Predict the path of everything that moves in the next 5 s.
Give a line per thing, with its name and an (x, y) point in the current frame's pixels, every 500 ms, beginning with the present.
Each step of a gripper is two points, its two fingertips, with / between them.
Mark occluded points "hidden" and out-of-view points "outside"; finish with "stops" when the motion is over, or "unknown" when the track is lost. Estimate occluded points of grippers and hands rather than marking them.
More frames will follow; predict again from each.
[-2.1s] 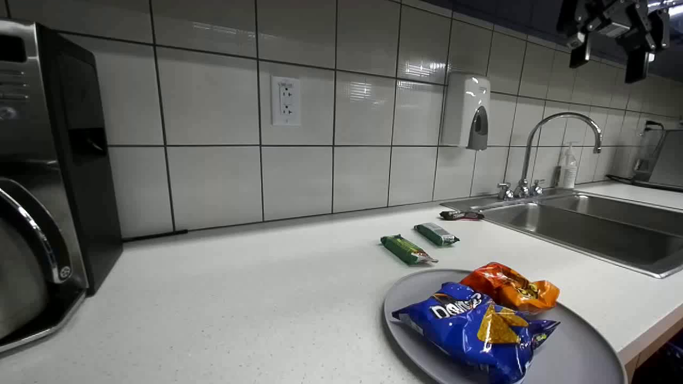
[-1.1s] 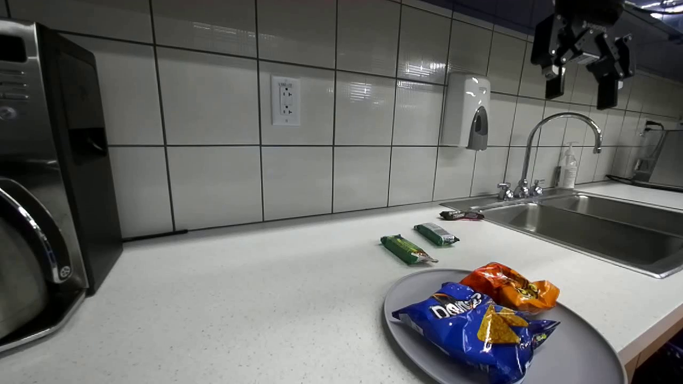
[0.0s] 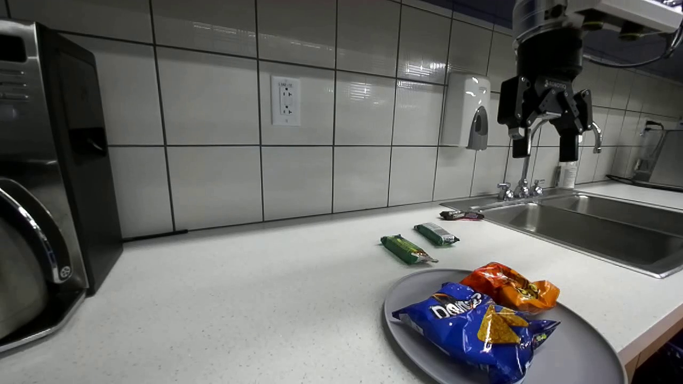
gripper: (565, 161)/(525, 158) (562, 179)/(527, 182) (545, 195)/(511, 201) (531, 216)/(496, 223) (524, 228)/(488, 239) (525, 239)/(488, 251) (529, 244)/(492, 257) (539, 254)/(501, 269) (540, 263)/(503, 278) (523, 264)/(486, 278) (511, 259)/(474, 272)

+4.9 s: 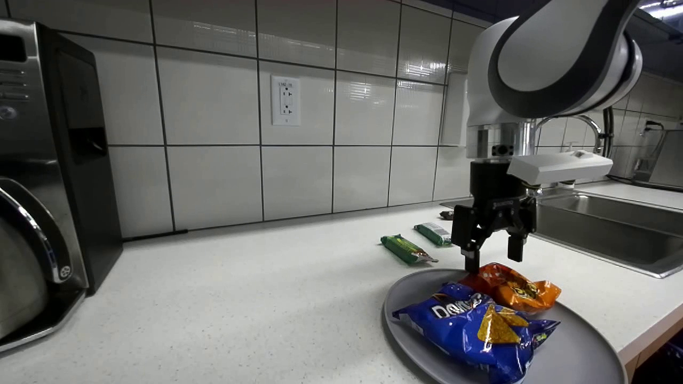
orange chip bag: (511, 289) (511, 289) (511, 289) (511, 289) (512, 289) (514, 290) (513, 290) (509, 286) (508, 266) (520, 246) (546, 239)
gripper: (512, 260)/(475, 273) (511, 259)/(474, 272) (517, 262)/(479, 274) (525, 263)/(486, 275) (528, 265)/(489, 277) (524, 273)/(496, 282) (511, 279)/(507, 280) (508, 275)/(508, 275) (504, 253)/(504, 253) (520, 233)/(520, 233) (548, 227)/(547, 227)

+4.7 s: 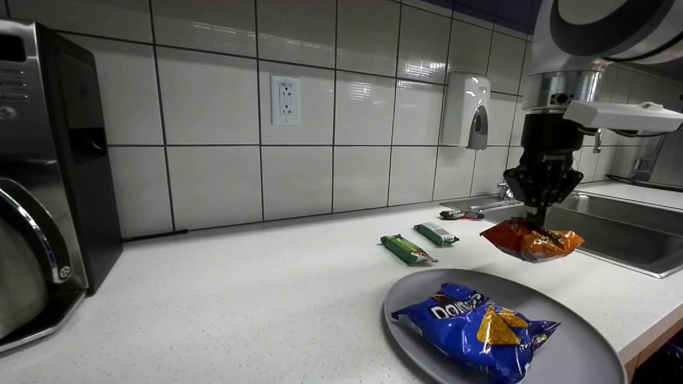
orange chip bag: (531, 240) (558, 239) (582, 240) (592, 243) (594, 250) (598, 266) stops
gripper: (533, 228)/(533, 228) (560, 227)/(560, 227) (585, 228)/(585, 228) (596, 233)/(596, 233) (596, 240)/(595, 240) (601, 250)/(595, 250) (611, 241)/(579, 242) (610, 225)/(563, 226) (596, 225)/(545, 224) (576, 228)/(519, 227) (551, 236)/(488, 231)

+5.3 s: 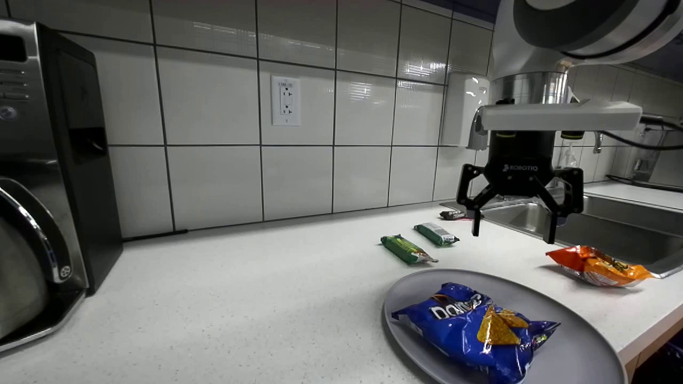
gripper: (544, 241)/(478, 235) (540, 253)/(467, 246) (536, 268)/(458, 256) (526, 274)/(450, 257) (520, 295)/(447, 276) (518, 311)/(445, 291) (516, 316)/(442, 294) (514, 315)/(439, 293) (507, 316)/(442, 297) (481, 314)/(460, 308) (470, 310)/(468, 309)

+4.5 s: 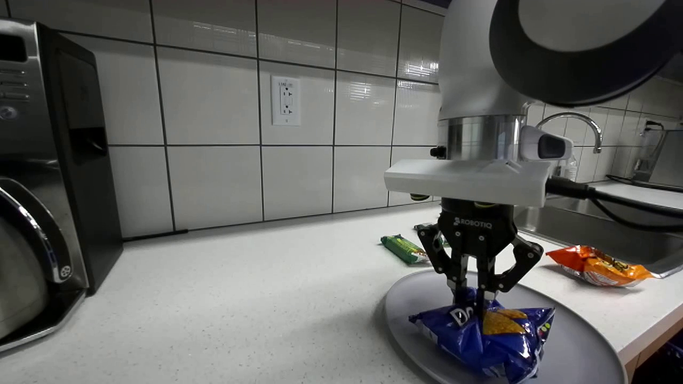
blue Doritos bag: (485, 335) (483, 324) (481, 314) (475, 304) (453, 297) (417, 300) (379, 304) (337, 313) (315, 324) (303, 329) (302, 330)
gripper: (480, 314)/(460, 308) (470, 310)/(468, 309) (466, 300)/(465, 299) (455, 274)/(454, 273) (434, 267)/(432, 266) (402, 267)/(400, 266) (363, 275)/(362, 275) (323, 286)/(321, 286) (299, 300)/(297, 300) (310, 294)/(278, 290) (325, 273)/(259, 264)

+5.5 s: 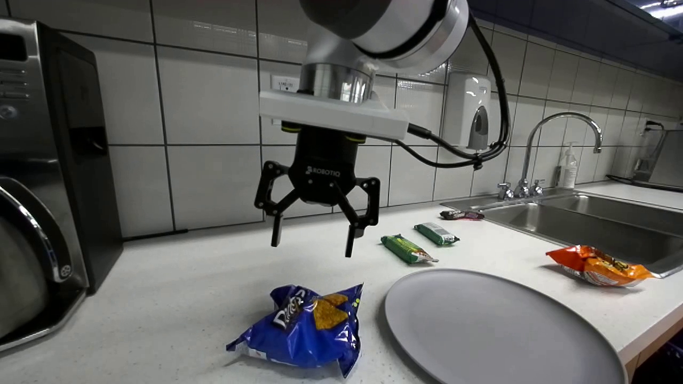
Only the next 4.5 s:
gripper: (344, 254)/(278, 246) (387, 241)/(327, 239) (421, 230)/(368, 233) (437, 226)/(388, 228) (435, 222)/(388, 225) (436, 230)/(392, 233) (435, 230)/(391, 233) (433, 231)/(391, 235) (427, 237)/(387, 242) (424, 237)/(386, 241)

